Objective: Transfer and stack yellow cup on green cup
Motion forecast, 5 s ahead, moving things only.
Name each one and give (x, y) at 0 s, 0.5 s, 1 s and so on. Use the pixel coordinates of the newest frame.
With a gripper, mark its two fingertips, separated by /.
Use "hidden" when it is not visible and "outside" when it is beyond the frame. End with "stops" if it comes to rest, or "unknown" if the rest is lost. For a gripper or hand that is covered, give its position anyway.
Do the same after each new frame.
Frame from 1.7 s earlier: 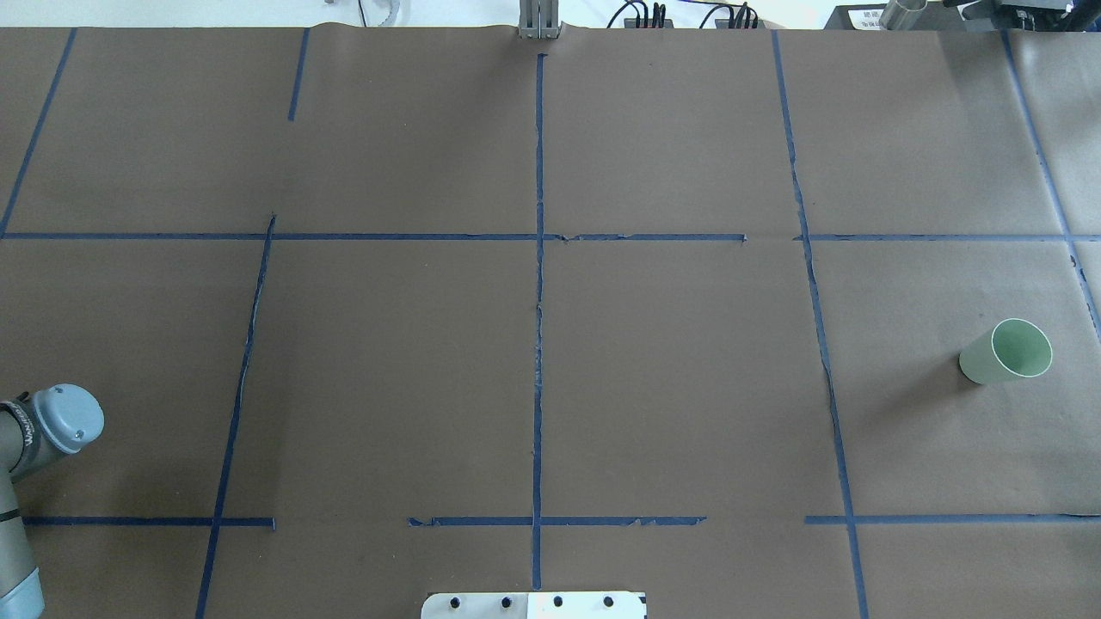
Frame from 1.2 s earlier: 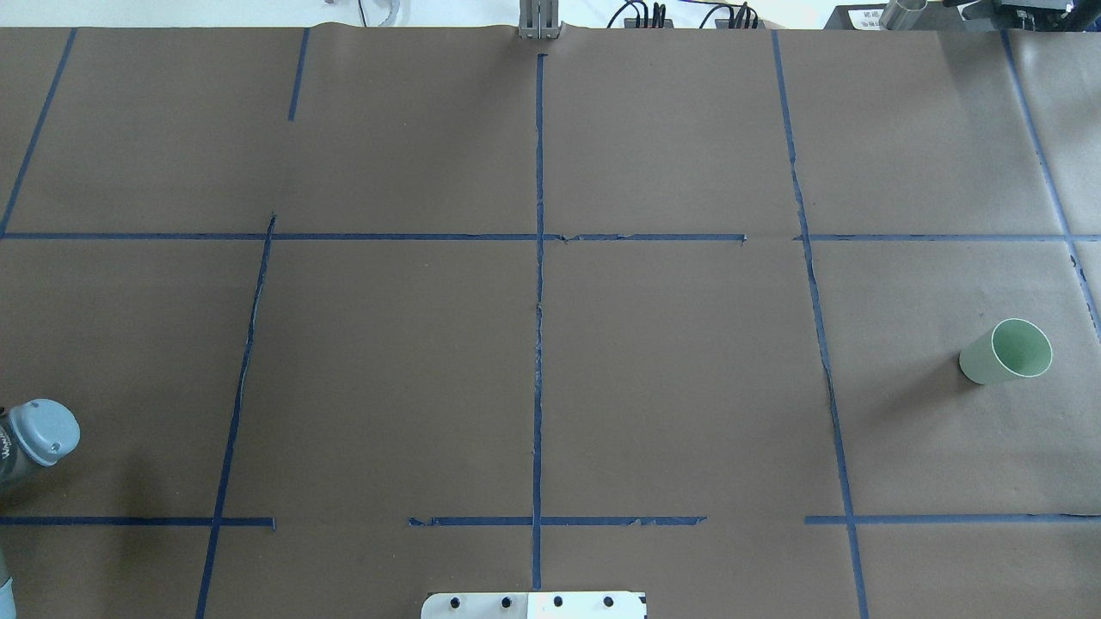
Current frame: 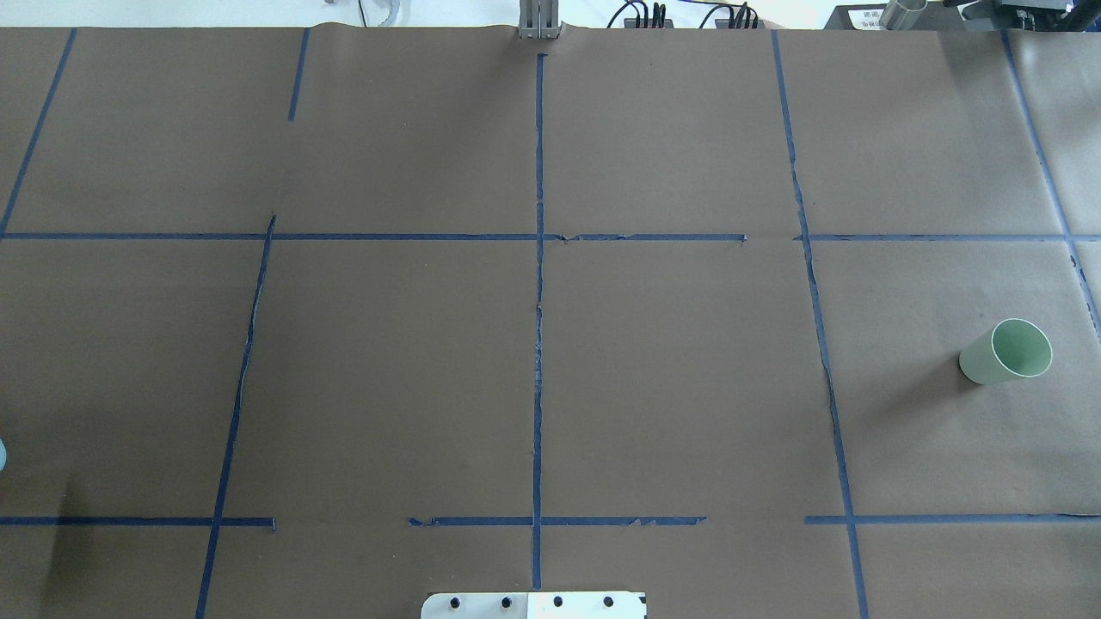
yellow cup: hidden hidden hidden (10, 218) (189, 161) (320, 167) (416, 224) (473, 277) (498, 315) (523, 352) (527, 354)
robot's left gripper: outside outside outside (22, 231)/(69, 206) (173, 163)/(221, 156) (320, 170)/(364, 180) (418, 215)/(450, 247) (484, 284)/(509, 324) (511, 325)/(533, 368) (528, 345)/(551, 389) (535, 349)/(557, 394)
robot's right gripper: outside outside outside (1024, 267)/(1075, 250) (863, 244)/(918, 236) (752, 257)/(811, 255) (666, 272)/(731, 276) (603, 265)/(670, 274) (569, 296)/(639, 303) (540, 318)/(610, 324) (531, 340)/(601, 344)

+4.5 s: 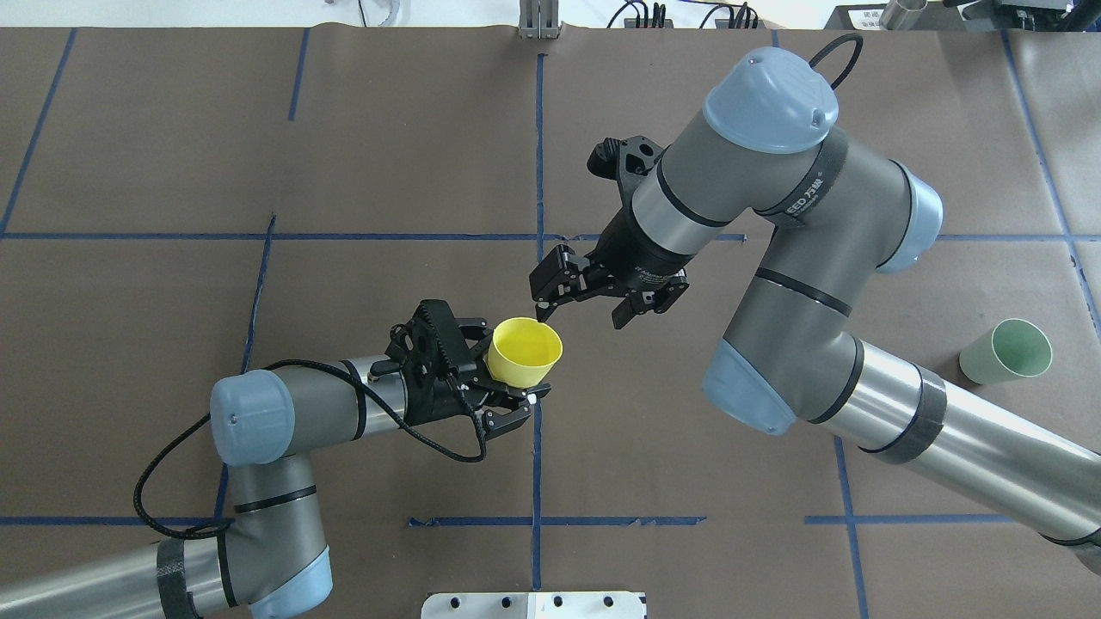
yellow cup: (523, 352) (527, 354) (532, 355) (537, 356) (540, 356) (544, 352) (617, 305) (743, 247) (939, 255) (1040, 296) (1053, 314)
robot's left gripper: (528, 345)/(551, 389) (535, 349)/(557, 394) (538, 347)/(561, 392) (547, 343)/(570, 389) (542, 337)/(572, 396) (540, 335)/(572, 398) (541, 334)/(574, 397) (541, 337)/(577, 395) (545, 332)/(588, 381) (531, 321)/(579, 363) (489, 309)/(542, 345)
robot's right gripper: (540, 318)/(610, 324) (531, 340)/(601, 344) (533, 352)/(600, 355) (542, 358)/(584, 359) (561, 361)/(565, 361) (565, 358)/(567, 359) (634, 317)/(636, 317) (811, 245)/(814, 246) (997, 253)/(1000, 254) (1078, 313)/(1081, 314) (1088, 327)/(1091, 328)

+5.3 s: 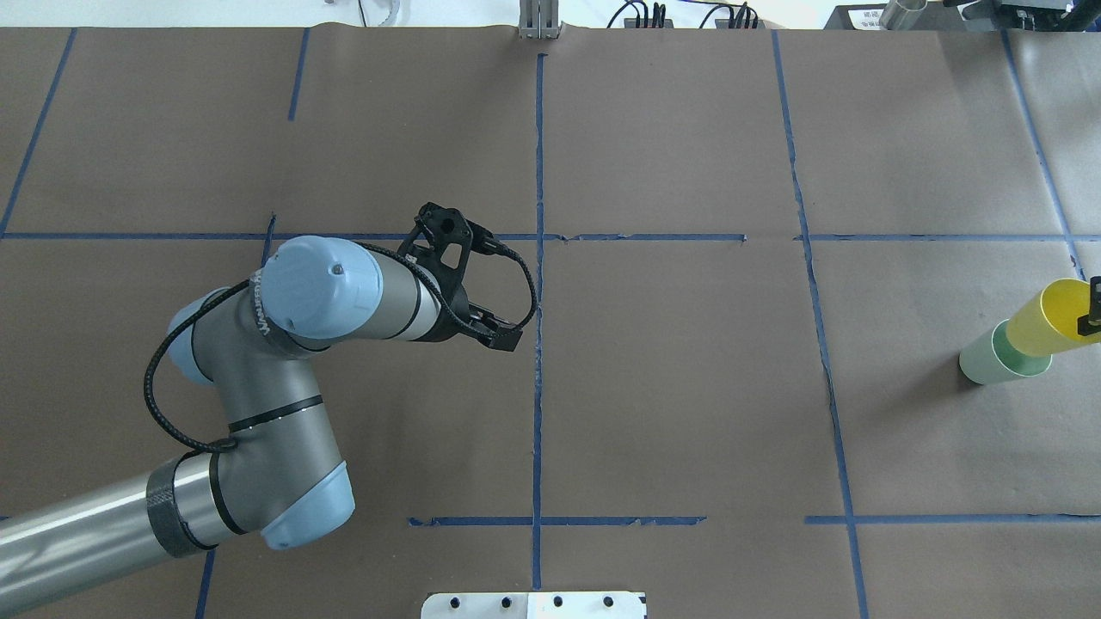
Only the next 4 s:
yellow cup: (1053, 318) (1020, 346) stops
robot's left gripper: (450, 298)/(506, 327) (372, 271)/(430, 287) (224, 229)/(288, 232) (36, 207)/(102, 217) outside outside outside outside outside
robot's right gripper: (1086, 331)/(1089, 332) (1064, 331)/outside (1050, 319)/outside (1069, 271)/outside outside outside outside outside outside

